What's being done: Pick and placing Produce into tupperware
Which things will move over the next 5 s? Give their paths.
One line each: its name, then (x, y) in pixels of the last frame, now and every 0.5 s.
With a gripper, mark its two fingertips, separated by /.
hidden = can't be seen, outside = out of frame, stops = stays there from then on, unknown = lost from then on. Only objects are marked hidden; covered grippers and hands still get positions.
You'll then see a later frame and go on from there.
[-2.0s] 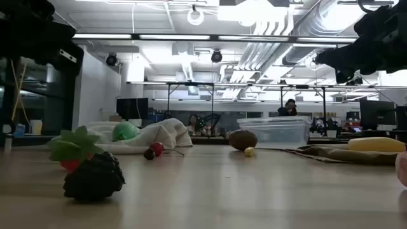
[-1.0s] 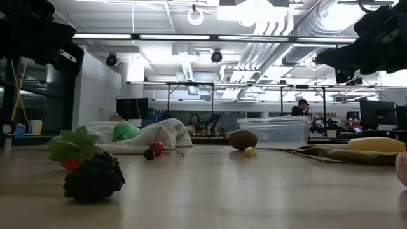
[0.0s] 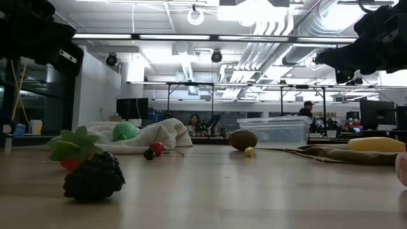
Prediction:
robot's right gripper: (317, 60)/(317, 60) (317, 60)/(317, 60) (317, 49)/(316, 50) outside (308, 2)/(308, 2) (335, 33)/(335, 33) (330, 63)/(332, 63) (347, 92)/(367, 95) (358, 123)/(381, 126) (357, 133)/(381, 136) (354, 151)/(379, 152)

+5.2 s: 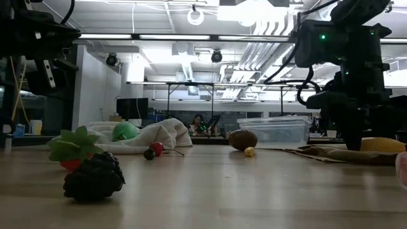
yellow corn cob: (376, 145) (375, 146) (336, 116) (297, 87) (263, 63) (260, 65) (278, 74) (282, 58) (285, 55) (281, 73) (274, 93)
robot's left gripper: (84, 37)/(84, 37) (84, 37)/(84, 37) (84, 37)/(84, 37) (84, 37)/(84, 37) (84, 37)/(84, 37) (84, 37)/(84, 37) (84, 37)/(84, 37) (88, 38)/(88, 38) (95, 40)/(95, 40) (98, 42)/(98, 42) (98, 42)/(98, 42)
robot's right gripper: (355, 156)/(381, 156) (359, 156)/(379, 156) (361, 154)/(376, 154) (316, 118)/(329, 122) (244, 57)/(253, 65) (254, 70)/(262, 74) (267, 78)/(274, 80) (279, 62)/(285, 64) (282, 52)/(286, 56) (282, 79)/(285, 81) (269, 90)/(271, 93)

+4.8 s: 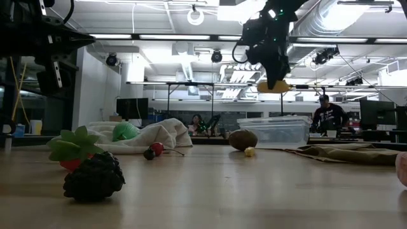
yellow corn cob: (273, 87) (276, 102) (278, 121) (280, 128) (280, 128) (279, 137) stops
robot's right gripper: (271, 90)/(273, 92) (274, 105)/(277, 107) (275, 126)/(278, 127) (276, 131)/(280, 131) (276, 131)/(281, 131) (276, 131)/(282, 131) (255, 106)/(261, 108) (220, 56)/(223, 65) (221, 54)/(220, 60) (220, 74)/(217, 77) (225, 96)/(221, 96)

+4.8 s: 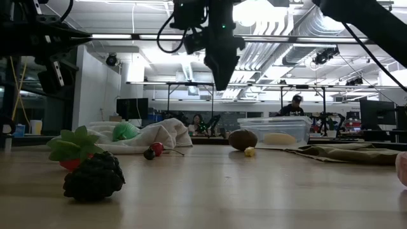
robot's left gripper: (96, 40)/(96, 40) (93, 39)/(93, 39) (91, 38)/(91, 38) (91, 39)/(91, 39) (88, 34)/(88, 34) stops
robot's right gripper: (224, 90)/(221, 91) (226, 103)/(220, 102) (227, 115)/(221, 113) (237, 128)/(231, 125) (237, 127)/(230, 124) (237, 127)/(230, 124) (233, 127)/(226, 124) (233, 130)/(224, 125) (237, 130)/(228, 125) (240, 138)/(230, 133) (246, 143)/(236, 137)

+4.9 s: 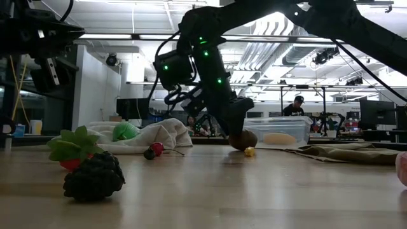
brown kiwi: (243, 140) (247, 138) (251, 135) (250, 137) (248, 139) stops
robot's left gripper: (88, 34)/(88, 34) (88, 34)/(88, 34) (88, 34)/(88, 34) (88, 34)/(88, 34) (88, 34)/(88, 34) (88, 35)/(88, 35) (88, 34)/(88, 34) (88, 34)/(88, 34) (88, 34)/(88, 34) (88, 35)/(88, 35) (97, 37)/(97, 37)
robot's right gripper: (241, 140)/(232, 135) (253, 146)/(242, 141) (253, 146)/(242, 141) (240, 137)/(230, 132) (239, 136)/(230, 130) (216, 118)/(214, 113) (214, 81)/(219, 81) (249, 56)/(255, 61) (291, 44)/(305, 59) (305, 68)/(322, 78) (311, 64)/(329, 75)

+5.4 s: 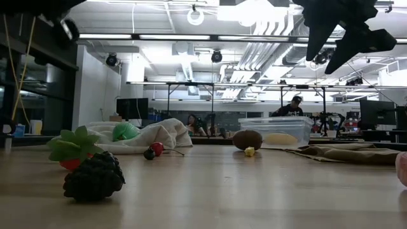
robot's left gripper: outside (142, 31)/(140, 24) (190, 69)/(193, 59) (219, 69)/(226, 57) (211, 73)/(224, 62) (208, 85)/(229, 68) (217, 106)/(240, 90) (215, 101)/(238, 88) (220, 97)/(235, 94) (224, 99)/(228, 100) (226, 108)/(232, 107)
robot's right gripper: (309, 62)/(326, 74) (307, 60)/(323, 72) (311, 55)/(326, 68) (348, 65)/(365, 73) (353, 52)/(368, 60) (355, 39)/(366, 50) (358, 41)/(368, 50) (363, 42)/(373, 52) (363, 42)/(374, 52) (361, 41)/(373, 51) (357, 37)/(370, 48)

